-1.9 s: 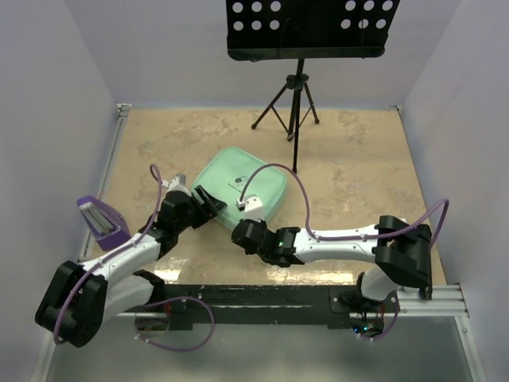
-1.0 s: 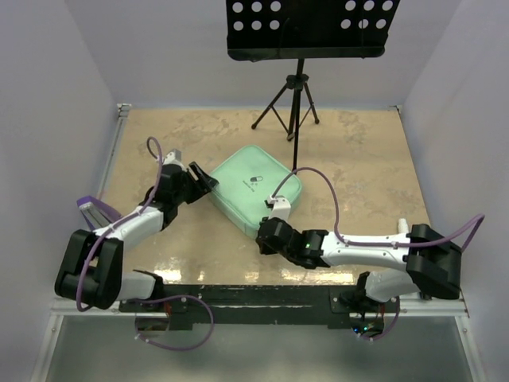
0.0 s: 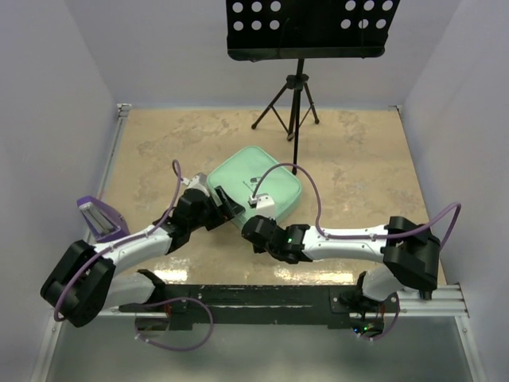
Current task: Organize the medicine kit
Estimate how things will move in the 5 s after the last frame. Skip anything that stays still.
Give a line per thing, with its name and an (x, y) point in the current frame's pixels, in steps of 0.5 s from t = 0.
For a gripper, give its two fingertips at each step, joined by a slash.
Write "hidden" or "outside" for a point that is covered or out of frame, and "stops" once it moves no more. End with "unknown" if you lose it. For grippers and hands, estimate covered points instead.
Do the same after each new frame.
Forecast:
robot's left gripper: (226, 217)/(243, 208) (231, 202)/(232, 202) (230, 201)/(230, 201) (228, 201)/(228, 201) (202, 195)/(218, 188) (222, 221)/(240, 214) (213, 208)/(223, 205) (214, 197)/(214, 196) (212, 190)/(212, 189) (201, 193)/(221, 186) (212, 219)/(231, 211)
robot's right gripper: (255, 238)/(256, 238) (241, 235)/(241, 235) (250, 239)/(250, 239) (259, 238)/(259, 238) (255, 238)/(255, 238) (250, 237)/(250, 236) (237, 230)/(238, 230) (253, 232)/(253, 232) (266, 238)/(266, 238) (260, 235)/(260, 235) (243, 229)/(243, 229)

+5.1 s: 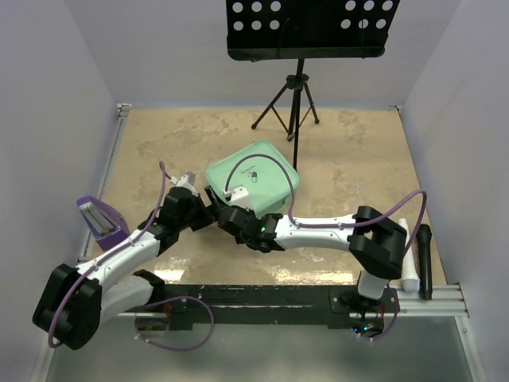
robot's left gripper: (212, 218)/(232, 209) (225, 204)/(232, 201) (225, 195)/(226, 195) (204, 190)/(216, 183) (227, 214)/(246, 207) (237, 210)/(256, 200) (241, 206)/(251, 200) (222, 194)/(222, 194) (223, 192)/(223, 192) (216, 199)/(232, 189) (230, 203)/(248, 194)
robot's right gripper: (240, 228)/(240, 228) (242, 227)/(242, 226) (273, 216)/(273, 216) (280, 214)/(280, 214) (274, 213)/(274, 213) (272, 214)/(272, 214) (267, 216)/(268, 216) (251, 221)/(251, 221) (273, 218)/(274, 218) (276, 215)/(276, 215) (264, 219)/(264, 219)

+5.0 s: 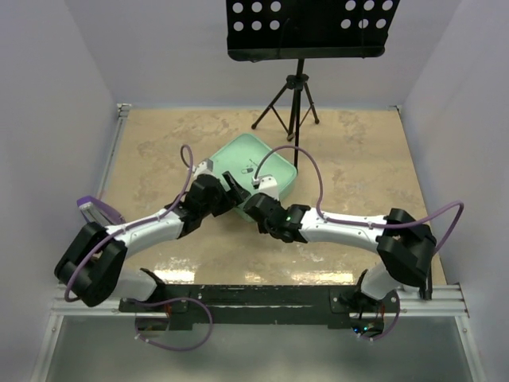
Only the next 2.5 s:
robot's left gripper: (230, 203)/(248, 193) (228, 191)/(229, 191) (224, 189)/(225, 189) (223, 189)/(224, 189) (219, 187)/(220, 187) (199, 197)/(222, 189)
robot's right gripper: (264, 219)/(264, 219) (251, 221)/(251, 221) (289, 207)/(289, 207) (297, 195)/(297, 195) (296, 179)/(310, 183) (301, 170)/(323, 174)

